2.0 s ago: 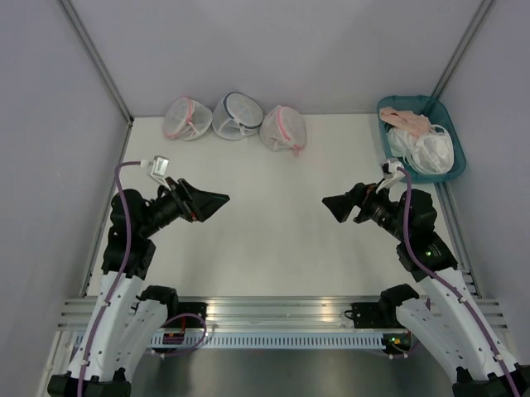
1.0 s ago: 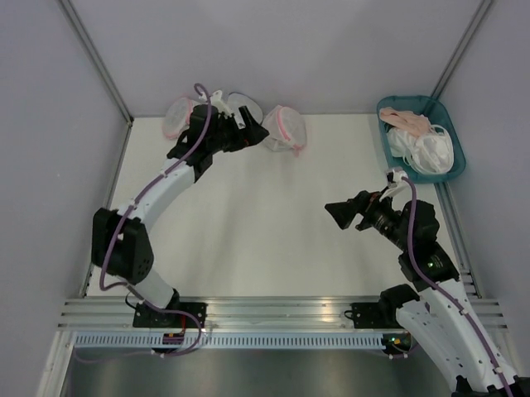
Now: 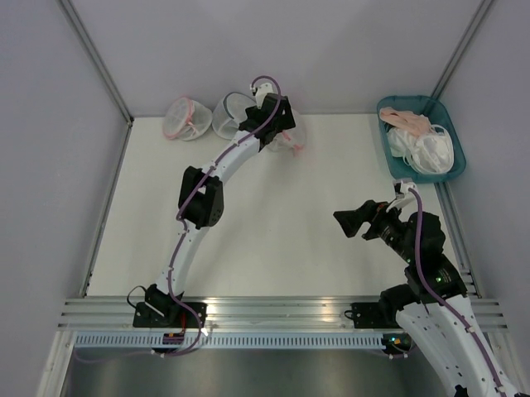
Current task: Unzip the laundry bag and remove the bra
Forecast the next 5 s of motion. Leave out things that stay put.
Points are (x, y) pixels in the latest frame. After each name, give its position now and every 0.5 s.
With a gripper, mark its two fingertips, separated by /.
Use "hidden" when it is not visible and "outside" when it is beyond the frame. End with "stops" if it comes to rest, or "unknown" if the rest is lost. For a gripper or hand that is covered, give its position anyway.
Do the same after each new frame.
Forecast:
white mesh laundry bag with pink zipper: (283, 129) (284, 129) (292, 140) (276, 177) (278, 202) (277, 207) (276, 210) (275, 209) (277, 204) stops
robot's left gripper: (265, 128)/(289, 121) (269, 134)/(288, 128) (274, 146)/(274, 146) (254, 179)/(254, 179) (257, 206)/(257, 206) (257, 210)/(257, 210) (256, 214)/(256, 214) (253, 212)/(254, 212) (256, 202)/(256, 202) stops
robot's right gripper: (335, 212)/(357, 209) (335, 213)/(357, 211) (336, 213)/(358, 211) (323, 215)/(342, 216) (294, 234)/(310, 229) (285, 230)/(292, 227) (285, 228)/(286, 227) (287, 227)/(287, 227) (290, 232)/(301, 227) (296, 223)/(306, 220) (293, 220)/(300, 218)

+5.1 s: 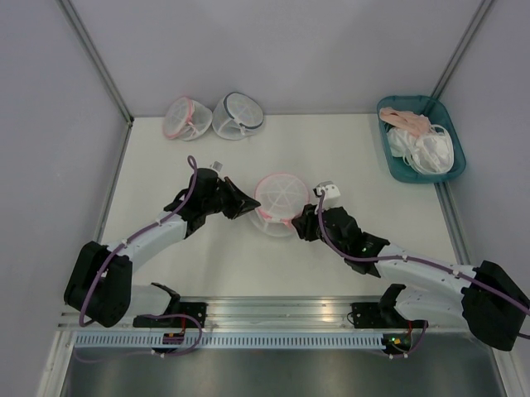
white mesh laundry bag with pink zipper: (280, 205) (280, 205) (282, 217) (284, 220) (283, 222) (288, 228) (290, 229) (281, 223) (279, 215) (280, 209) (278, 211)
robot's left gripper: (259, 204)/(259, 204) (259, 204)/(259, 204) (255, 208)/(267, 193) (274, 237)/(287, 225) (271, 245)/(287, 229) (279, 230)/(294, 217) (285, 221)/(286, 220) (270, 210)/(271, 209) (271, 212)/(272, 211) (265, 211)/(275, 203) (248, 223)/(264, 213)
robot's right gripper: (292, 220)/(299, 218) (295, 218)/(295, 218) (302, 219)/(302, 219) (299, 224)/(299, 224) (285, 239)/(285, 239) (284, 246)/(284, 246) (287, 246)/(287, 246) (294, 241)/(294, 241) (305, 237)/(305, 237) (311, 223)/(311, 223) (303, 227)/(303, 227)

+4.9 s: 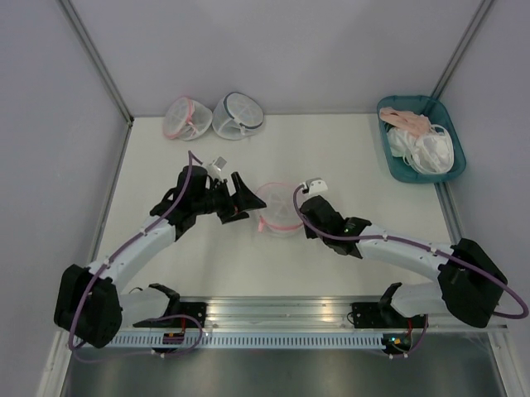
white mesh laundry bag with pink zipper: (281, 209) (268, 217) (264, 225) (261, 228) (258, 226) (261, 222) (264, 220) (254, 235) (257, 242) (320, 214) (328, 223)
robot's left gripper: (249, 214)/(265, 205) (249, 247)/(265, 235) (252, 243)/(267, 229) (262, 230)/(263, 229) (255, 220)/(255, 219) (258, 220)/(258, 220) (253, 225)/(266, 212) (238, 237)/(253, 225) (228, 251)/(246, 239) (232, 247)/(250, 234) (254, 236)/(268, 222)
robot's right gripper: (308, 222)/(308, 222) (275, 242)/(275, 242) (264, 254)/(264, 254) (265, 252)/(265, 252) (275, 246)/(275, 246) (286, 237)/(286, 237) (293, 231)/(293, 231) (277, 241)/(277, 241) (284, 231)/(284, 231) (339, 204)/(339, 204) (307, 229)/(307, 229)

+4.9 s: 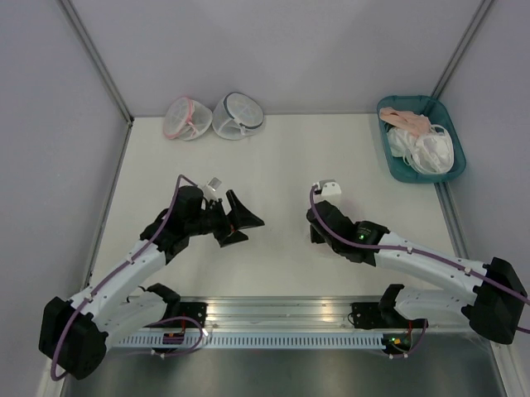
white mesh laundry bag with pink zipper: (331, 222) (311, 232) (297, 237) (289, 233) (280, 226) (284, 220) (283, 220) (282, 226) (277, 232) (277, 234) (273, 232)
robot's left gripper: (248, 236)/(263, 223) (277, 236)/(292, 221) (282, 231)/(293, 217) (289, 222)/(289, 221) (268, 211)/(268, 210) (265, 212)/(266, 211) (255, 210)/(267, 197) (240, 254)/(253, 240) (253, 241)/(267, 226) (265, 244)/(276, 234) (274, 231)/(275, 230)
robot's right gripper: (313, 226)/(313, 226) (289, 236)/(289, 236) (284, 241)/(284, 241) (287, 241)/(287, 241) (297, 236)/(297, 236) (311, 233)/(311, 233) (308, 228)/(308, 228) (275, 243)/(275, 243) (265, 253)/(265, 253) (266, 250)/(266, 250) (273, 245)/(273, 245)

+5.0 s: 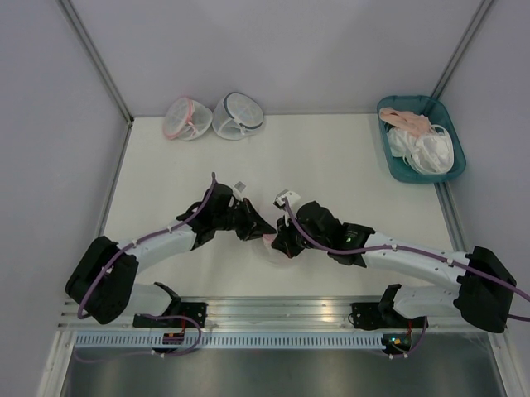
white mesh laundry bag with pink zipper: (273, 232) (271, 227) (270, 225) (269, 229) (273, 236) (273, 239) (270, 241) (270, 241) (272, 242) (277, 244) (279, 246)
beige-pink bra: hidden hidden hidden (266, 231) (266, 232) (267, 234) (265, 237) (266, 238) (269, 240) (272, 244) (275, 248)
robot's left gripper: (274, 231)/(275, 230) (266, 216)/(266, 216) (263, 214)/(273, 204) (252, 220)/(266, 209) (237, 249)/(253, 236) (246, 243)/(263, 230) (241, 224)/(253, 217) (247, 220)/(247, 220) (249, 222)/(249, 222) (258, 226)/(258, 226) (262, 250)/(262, 250)
robot's right gripper: (273, 245)/(273, 245) (290, 238)/(290, 238) (302, 236)/(302, 236) (290, 235)/(290, 235) (271, 248)/(271, 248) (270, 252)/(270, 252) (273, 253)/(273, 253) (275, 253)/(275, 253) (282, 252)/(282, 252) (273, 251)/(285, 237) (282, 222)/(302, 215)

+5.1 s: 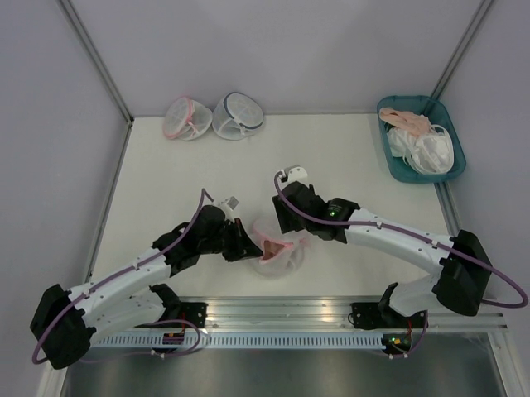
robot's right gripper: (282, 220)/(302, 213) (264, 229)/(277, 222) (253, 244)/(263, 235) (266, 240)/(266, 240) (279, 219)/(279, 219) (322, 229)/(322, 229) (289, 263)/(295, 262) (281, 245)/(301, 240) (273, 233)/(273, 233) (269, 251)/(269, 251) (298, 244)/(298, 244)

